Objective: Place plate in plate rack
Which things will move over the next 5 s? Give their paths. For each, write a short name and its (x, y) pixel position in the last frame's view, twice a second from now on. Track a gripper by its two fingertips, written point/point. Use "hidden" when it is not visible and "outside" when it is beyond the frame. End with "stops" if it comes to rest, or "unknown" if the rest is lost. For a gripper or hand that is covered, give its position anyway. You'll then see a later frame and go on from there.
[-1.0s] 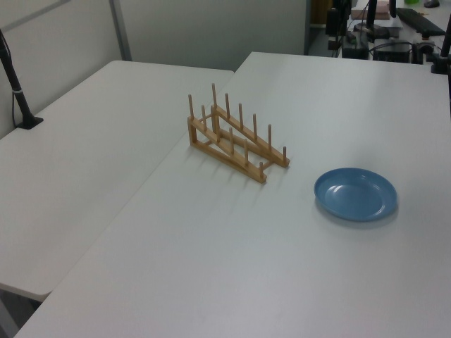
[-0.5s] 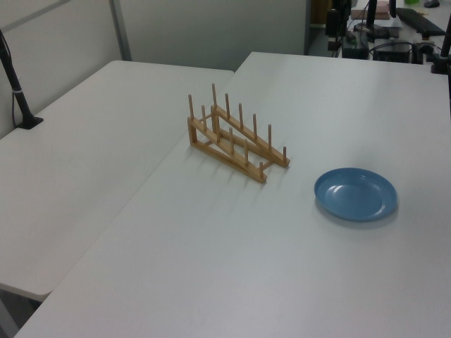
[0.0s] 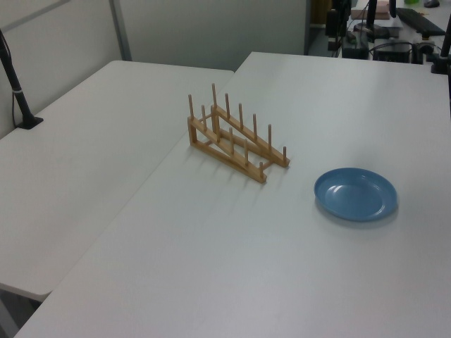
blue plate: (356, 194) (356, 194) (356, 194) (356, 194) (356, 194) (349, 194) (337, 186) (311, 141) (257, 90) (230, 68) (225, 80)
gripper: (341, 37)/(332, 50) (339, 44)/(330, 58) (321, 93)/(320, 110) (330, 142)/(338, 156) (332, 166)/(337, 173) (334, 171)/(336, 173) (329, 167)/(330, 168) (305, 114)/(306, 115) (271, 67)/(271, 68) (248, 46)/(247, 47) (244, 57)/(243, 58)

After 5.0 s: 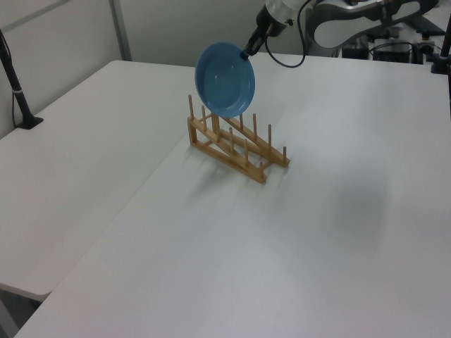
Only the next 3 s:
blue plate: (225, 80) (226, 86) (227, 95) (238, 106) stops
gripper: (244, 56)/(243, 57) (242, 59)/(242, 60) (242, 67)/(241, 69) (246, 59)/(239, 74) (254, 53)/(242, 74) (262, 62)/(248, 81) (308, 58)/(293, 72)

